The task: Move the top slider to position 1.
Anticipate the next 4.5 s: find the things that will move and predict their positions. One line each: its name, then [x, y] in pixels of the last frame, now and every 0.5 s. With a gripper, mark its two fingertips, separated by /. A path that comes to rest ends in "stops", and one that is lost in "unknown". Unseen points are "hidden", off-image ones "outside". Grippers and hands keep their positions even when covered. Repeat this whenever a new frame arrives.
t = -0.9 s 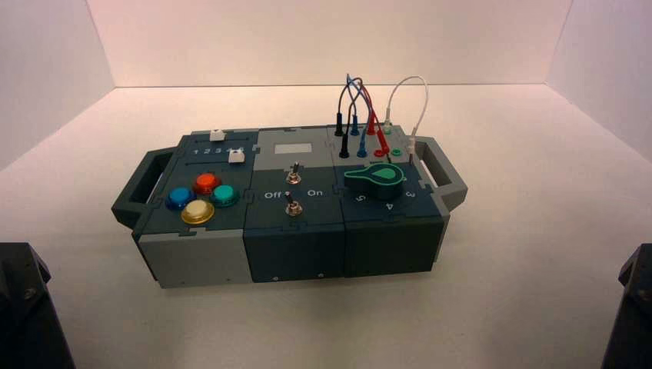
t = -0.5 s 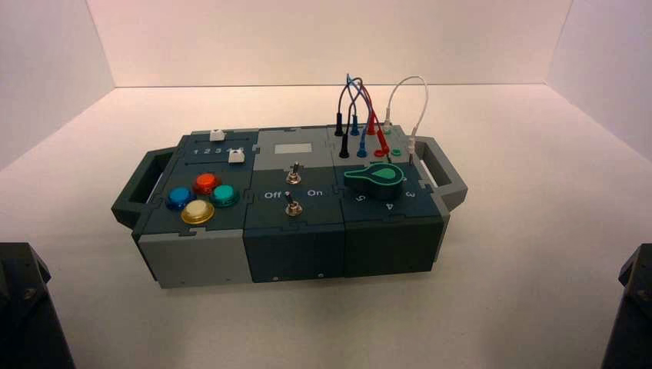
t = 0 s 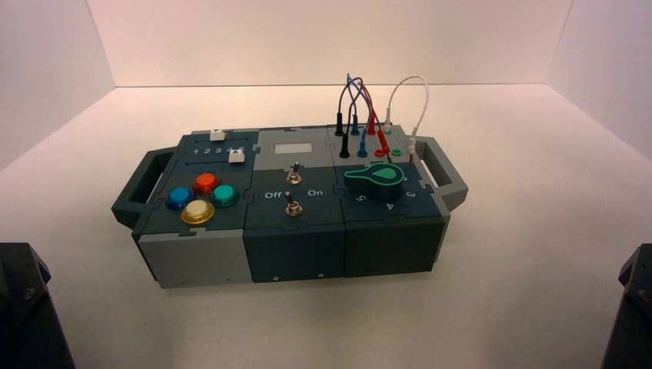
white slider knob: [217, 135] [217, 135] [217, 135] [217, 135] [217, 135] [217, 135] [214, 135] [204, 135] stops
robot's left gripper: outside outside [91, 43]/[91, 43] [99, 61]/[99, 61] [97, 56]/[98, 56] [98, 55]/[98, 55] [98, 57]/[98, 57] [98, 58]/[99, 58] [99, 56]/[99, 56] [102, 50]/[102, 50]
robot's right gripper: outside outside [351, 33]/[352, 33] [268, 88]/[269, 88] [243, 114]/[243, 114] [235, 128]/[235, 128] [225, 132]/[225, 132] [202, 139]/[203, 139] [229, 128]/[230, 129] [246, 101]/[247, 101]

